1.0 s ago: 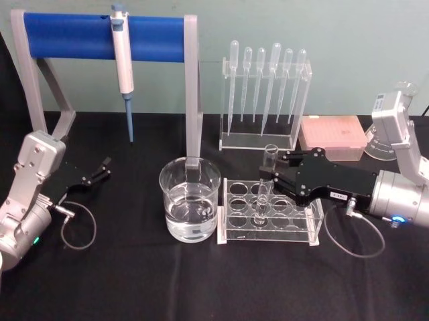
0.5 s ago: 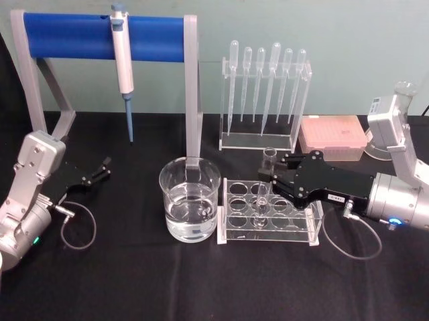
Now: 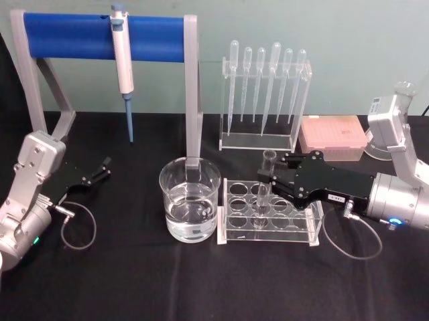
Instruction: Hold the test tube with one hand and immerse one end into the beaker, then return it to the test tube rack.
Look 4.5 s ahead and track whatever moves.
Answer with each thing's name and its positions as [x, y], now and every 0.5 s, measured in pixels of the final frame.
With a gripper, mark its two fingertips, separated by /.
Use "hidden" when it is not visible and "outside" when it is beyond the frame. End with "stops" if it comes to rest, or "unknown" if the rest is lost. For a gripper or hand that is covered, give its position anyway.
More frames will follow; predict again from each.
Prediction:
glass test tube: [264, 190] [262, 195] [260, 200] stops
robot's right gripper: [261, 177]/[267, 166] [256, 181]/[270, 153] [266, 137]/[293, 100] [338, 107]/[381, 90] [380, 123]/outside [375, 133]/[423, 128] stops

